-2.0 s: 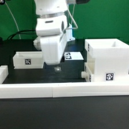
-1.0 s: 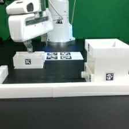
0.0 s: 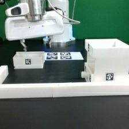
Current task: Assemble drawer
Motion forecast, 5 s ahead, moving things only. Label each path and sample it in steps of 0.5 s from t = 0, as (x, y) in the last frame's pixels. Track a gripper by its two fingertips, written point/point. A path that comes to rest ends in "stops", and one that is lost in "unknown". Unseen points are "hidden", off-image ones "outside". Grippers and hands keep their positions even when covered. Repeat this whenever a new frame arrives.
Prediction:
white drawer with knob: (29, 60) (29, 60) (29, 60) (29, 60) (29, 60) (28, 60) (28, 60) (39, 58) (51, 54) (56, 55) (54, 57)
gripper: (28, 51)/(46, 49) (30, 51)/(48, 49) (35, 56)/(53, 55) (34, 62)/(51, 61) (34, 62)/(48, 61) (40, 61)/(42, 61) (41, 61)/(42, 61) (50, 56)/(51, 55) (64, 54)/(65, 53) (70, 54)/(71, 53) (61, 56)/(62, 56)

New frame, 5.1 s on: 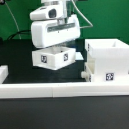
white drawer with knob: (54, 58) (59, 58) (64, 57) (68, 58) (69, 59) (70, 59) (72, 60) (74, 60) (75, 61) (76, 61) (77, 61)
gripper: (60, 56)/(61, 56) (60, 57)/(61, 56) (60, 56)/(60, 56) (62, 57)/(62, 57) (62, 57)/(62, 56) (64, 58)/(64, 58) (66, 59)/(66, 58) (68, 58)/(67, 58) (68, 59)/(68, 59) (69, 59)/(69, 58) (70, 59)/(70, 58)

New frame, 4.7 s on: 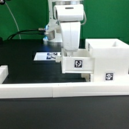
white drawer with knob: (76, 61) (77, 61) (78, 61) (79, 61) (80, 61) (80, 61) (85, 61) stops
gripper: (70, 59)/(70, 58) (70, 59)/(70, 59) (72, 59)/(71, 58) (71, 59)/(71, 59) (72, 59)/(71, 59) (72, 59)/(72, 59) (76, 59)/(75, 59) (76, 59)/(75, 56) (73, 49)/(71, 45) (61, 45)/(60, 42) (52, 59)/(51, 53)

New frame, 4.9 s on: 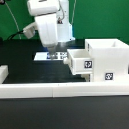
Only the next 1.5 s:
white drawer with knob: (85, 61) (87, 61) (91, 61) (100, 61)
gripper: (54, 56)/(53, 52) (56, 61)/(56, 55) (66, 61)/(67, 55) (76, 62)/(76, 56)

